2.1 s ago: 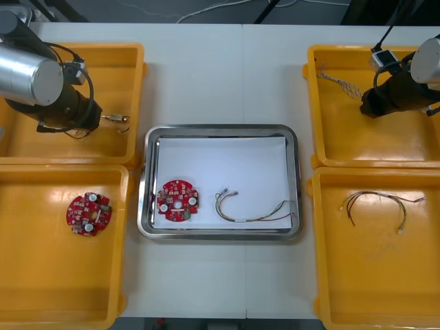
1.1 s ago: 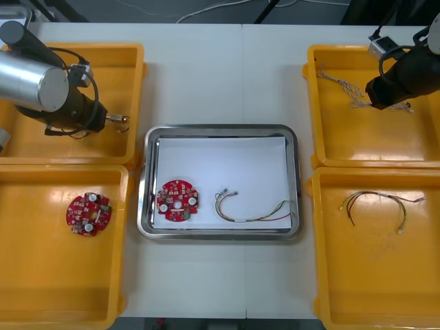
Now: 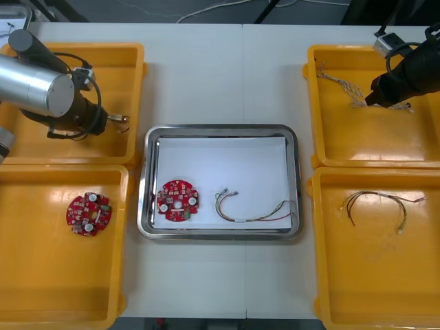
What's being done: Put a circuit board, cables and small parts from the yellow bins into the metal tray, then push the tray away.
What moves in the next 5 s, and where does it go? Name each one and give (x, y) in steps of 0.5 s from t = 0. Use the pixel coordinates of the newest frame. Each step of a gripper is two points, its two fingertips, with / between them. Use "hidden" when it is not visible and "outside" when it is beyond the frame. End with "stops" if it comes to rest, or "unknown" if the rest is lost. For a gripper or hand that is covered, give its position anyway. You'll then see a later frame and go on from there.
small brass part with black lead: (84, 126) (85, 127) (85, 128) (101, 135) (117, 143) (135, 148) (154, 152) (163, 157) (163, 158) (167, 158) (168, 158)
grey twisted wire bundle: (382, 105) (382, 105) (382, 105) (381, 110) (381, 116) (380, 122) (379, 127) stops
robot's left gripper: (99, 127)/(86, 125) (95, 125)/(90, 125) (95, 129)/(90, 128) (97, 132)/(91, 130) (117, 136)/(110, 137) (145, 149)/(139, 149) (162, 152)/(156, 153) (174, 158)/(168, 158) (173, 154)/(167, 154) (180, 155)/(162, 156) (179, 158)/(160, 159)
robot's right gripper: (367, 102)/(385, 95) (362, 98)/(380, 92) (356, 105)/(373, 100) (362, 104)/(363, 104) (360, 109)/(360, 109) (362, 116)/(363, 116) (359, 119)/(374, 111) (381, 115)/(393, 102) (376, 128)/(385, 113) (372, 137)/(381, 122) (372, 136)/(377, 128)

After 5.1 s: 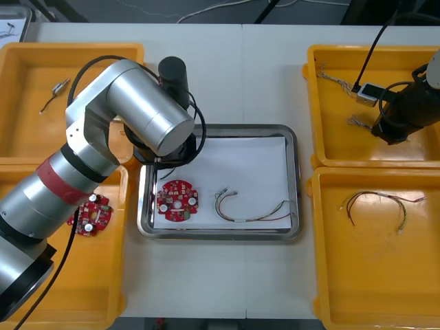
grey twisted wire bundle: (379, 128) (383, 122) (390, 116) (400, 107) (372, 94) (342, 90) (306, 114) (272, 142) (248, 157) (247, 163) (249, 171)
robot's left gripper: (182, 158)/(162, 159) (180, 142)/(159, 145) (144, 118)/(121, 122) (108, 108)/(84, 108) (90, 101)/(67, 103) (87, 94)/(65, 97) (76, 92)/(54, 89) (72, 99)/(50, 97) (62, 105)/(40, 105) (73, 105)/(52, 109) (82, 107)/(62, 114)
robot's right gripper: (374, 133)/(375, 130) (375, 127)/(376, 126) (391, 117)/(391, 117) (411, 109)/(411, 109) (388, 91)/(388, 91) (349, 94)/(349, 93) (313, 116)/(313, 116) (273, 147)/(274, 147) (247, 160)/(247, 160) (247, 166)/(247, 165) (248, 172)/(249, 168)

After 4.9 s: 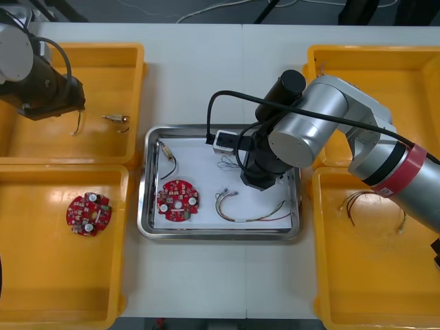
small brass part with black lead: (118, 122) (118, 122) (118, 122) (118, 122) (118, 122) (118, 122) (118, 124) (117, 125) (117, 127) (104, 121) (102, 109)
robot's left gripper: (82, 107)/(61, 113) (83, 115)/(66, 127) (86, 114)/(73, 130) (103, 105)/(91, 122) (116, 106)/(105, 122) (119, 109)/(109, 126) (119, 112)/(109, 128) (118, 121)/(112, 132) (117, 125)/(115, 130) (102, 119)/(97, 123) (105, 100)/(100, 104)
robot's right gripper: (248, 171)/(248, 170) (247, 180)/(252, 160) (262, 171)/(267, 150) (293, 142)/(306, 125) (325, 126)/(345, 117) (369, 147)/(394, 144) (401, 170)/(427, 170) (410, 183)/(437, 185) (410, 185)/(437, 188) stops

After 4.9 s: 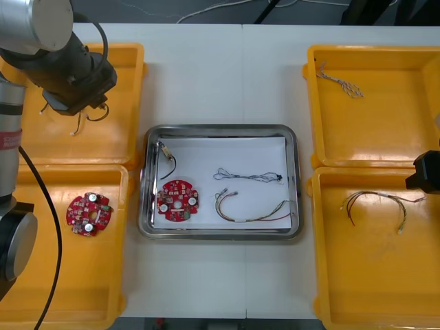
small brass part with black lead: (98, 106) (122, 121) (143, 136) (163, 150) (184, 165) (185, 164) stops
robot's left gripper: (102, 100)/(97, 104) (129, 116)/(123, 119) (159, 140)/(153, 142) (181, 166)/(175, 168) (193, 168)/(187, 169) (192, 159)/(187, 161) (192, 159)/(187, 160) (194, 161)/(180, 164) (197, 163)/(179, 167) (193, 155)/(174, 160) (161, 122)/(141, 126)

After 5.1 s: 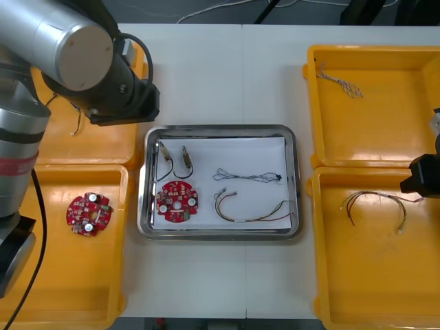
small brass part with black lead: (166, 159) (166, 159) (166, 159) (166, 159) (166, 159) (166, 159) (166, 159) (166, 159) (167, 155) (169, 144) (167, 126)
small brass part with black lead: (186, 162) (186, 162) (186, 162) (186, 162) (186, 162) (186, 162) (186, 162) (186, 161) (188, 158) (191, 146) (188, 128)
grey twisted wire bundle: (247, 176) (247, 176) (247, 176) (247, 176) hidden (247, 176) (247, 176) (247, 176) hidden (250, 160) (247, 141)
metal tray with white liner: (219, 183) (219, 183) (219, 183) (219, 183) (219, 183) (219, 183) (219, 183) (219, 183) (220, 179) (222, 165) (219, 145)
round red circuit board: (177, 201) (177, 201) (177, 201) (177, 201) (177, 201) (177, 201) (177, 201) (177, 201) (178, 198) (181, 184) (179, 164)
multicoloured cable harness: (252, 208) (252, 208) (252, 208) (252, 208) hidden (252, 208) (252, 208) (252, 207) (253, 204) (255, 190) (252, 169)
robot's left gripper: (151, 118)/(130, 120) (102, 105)/(77, 108) (47, 130)/(22, 128) (40, 150)/(14, 155) (40, 153)/(14, 159) (36, 154)/(10, 159) stops
robot's right gripper: (402, 190)/(428, 192) (370, 195)/(394, 192) (324, 206)/(344, 196) (287, 228)/(300, 208) (250, 246)/(259, 223) (227, 251)/(233, 227) (229, 254)/(229, 230) (225, 253)/(226, 229) (224, 240)/(224, 231) (230, 221)/(230, 214) (225, 198)/(225, 192)

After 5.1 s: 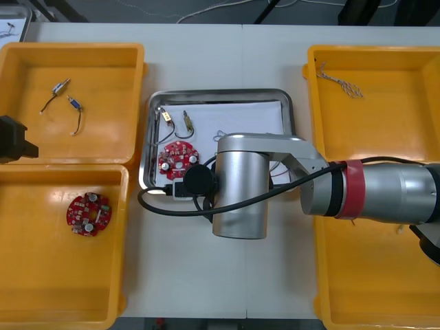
small brass part with black lead: (166, 123) (169, 104) (173, 80) (173, 70) (173, 60) (173, 55) stops
small brass part with black lead: (187, 124) (189, 105) (192, 82) (192, 71) (191, 61) (192, 56) stops
grey twisted wire bundle: (246, 137) (246, 117) (247, 94) (247, 83) (246, 71) (245, 66) (245, 65) hidden hidden (245, 65) (245, 65)
metal tray with white liner: (219, 141) (219, 120) (221, 96) (221, 84) (221, 72) (222, 67) stops
round red circuit board: (179, 160) (180, 138) (183, 113) (183, 102) (183, 91) (184, 86) stops
multicoloured cable harness: (251, 165) (251, 143) (251, 120) (251, 107) (250, 94) (250, 89) (251, 89) hidden hidden (251, 89) (251, 89)
robot's right gripper: (224, 194)/(224, 188) (225, 170)/(225, 165) (224, 144)/(225, 139) (225, 126)/(226, 121) (224, 111)/(224, 107) (225, 112)/(225, 104) (224, 122)/(224, 101) (231, 128)/(229, 107) (242, 138)/(247, 115) (278, 157)/(292, 137) (324, 165)/(348, 155)

